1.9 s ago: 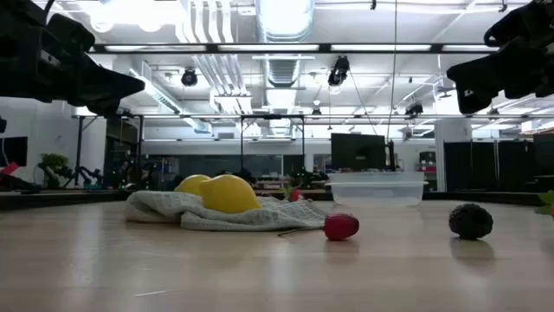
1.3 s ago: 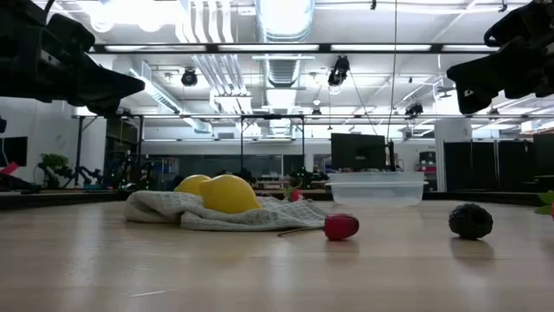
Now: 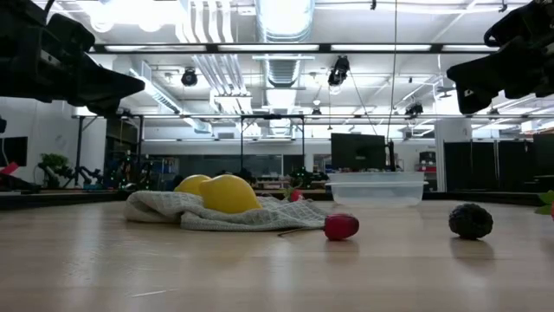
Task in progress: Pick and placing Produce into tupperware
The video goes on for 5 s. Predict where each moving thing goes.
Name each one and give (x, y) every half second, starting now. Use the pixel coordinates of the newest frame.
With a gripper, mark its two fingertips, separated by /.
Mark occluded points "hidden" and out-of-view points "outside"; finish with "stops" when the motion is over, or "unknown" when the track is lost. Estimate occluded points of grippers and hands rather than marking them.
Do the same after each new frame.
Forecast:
robot's right gripper: (449, 75)/(449, 75) (449, 75)/(449, 75) (449, 75)/(449, 75) (449, 75)/(449, 75) (449, 75)/(449, 75) (449, 75)/(449, 75) (451, 65)/(448, 68) outside (483, 13)/(456, 45) (532, 72)/(512, 104) (525, 154)/(536, 166)

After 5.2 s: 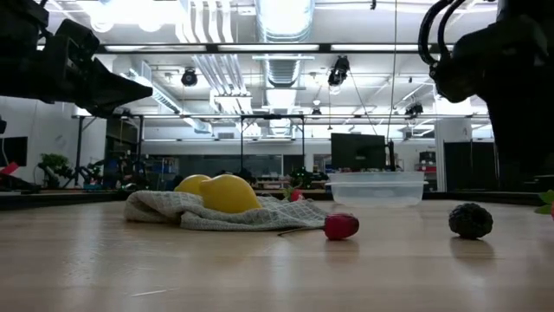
robot's right gripper: (509, 164)/(527, 174) (545, 174)/outside (533, 190)/outside (536, 193)/outside (550, 193)/outside outside outside outside outside outside outside

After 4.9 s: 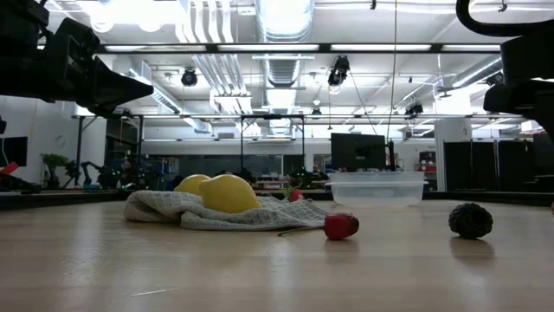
red strawberry with green leaves: (552, 209) (550, 212) (539, 199) (463, 136) (389, 72) (386, 55) (383, 48) (378, 54) (374, 60) (372, 109) (376, 165)
robot's right gripper: outside outside outside (476, 129)/(476, 129) (405, 79)/(405, 79) (403, 54)/(403, 54) (401, 56)/(401, 56) (392, 55)/(392, 55) (388, 64)/(388, 64) (388, 111)/(388, 111) (389, 167)/(389, 167)

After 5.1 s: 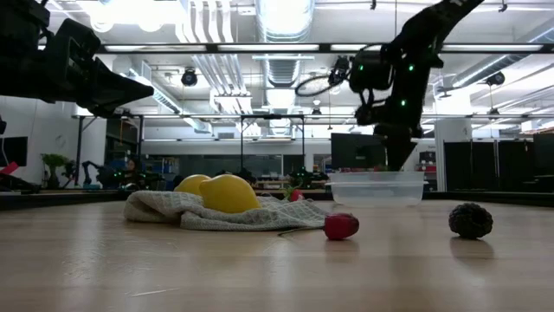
red strawberry with green leaves: (378, 176) (381, 191) (382, 192) (382, 192) (384, 193) stops
robot's right gripper: (392, 175)/(392, 175) (393, 187)/(393, 187) (393, 186)/(393, 186) (393, 186)/(393, 186) (392, 186)/(393, 185) (377, 150)/(380, 150) (386, 39)/(385, 47) outside (418, 23)/(405, 37) outside/(437, 41) (513, 46)/(466, 77)

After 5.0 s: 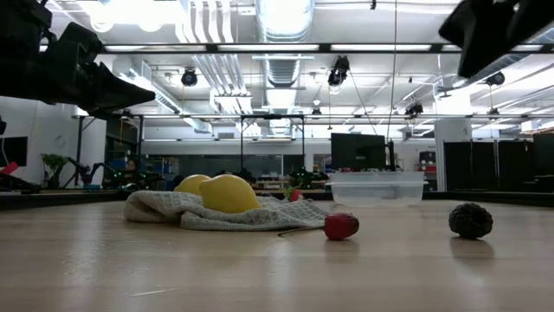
blackberry: (471, 221) (471, 221) (471, 221) (471, 221) (468, 221) (462, 220) (460, 220) (460, 219) (459, 218) (440, 185) (429, 214)
robot's right gripper: (513, 46)/(466, 77) (496, 164)/(456, 166) (479, 212)/(447, 199) (478, 233)/(447, 214) (475, 236)/(449, 220) (466, 231)/(454, 223) (466, 231)/(456, 224) (469, 228)/(459, 222) (469, 226)/(461, 221) (451, 181)/(445, 178) (446, 158)/(445, 158)

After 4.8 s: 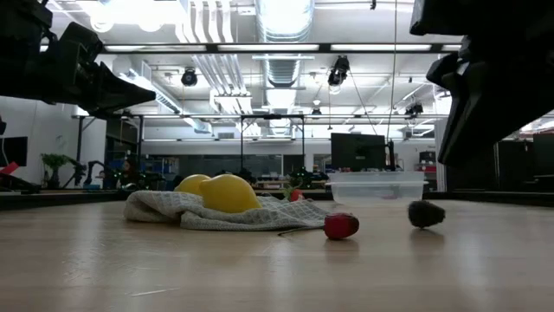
blackberry: (426, 214) (435, 215) (435, 215) (435, 215) (435, 215) (435, 215) (436, 215) (432, 213) (415, 172) (385, 114) (369, 94)
robot's right gripper: (447, 163)/(444, 162) (446, 158)/(443, 156) (454, 190)/(419, 176) (454, 223)/(420, 204) (445, 228)/(414, 210) (443, 229)/(421, 217) (437, 226)/(427, 220) (435, 225)/(425, 219) (420, 190)/(412, 186) (385, 115)/(383, 114) (367, 98)/(367, 97)

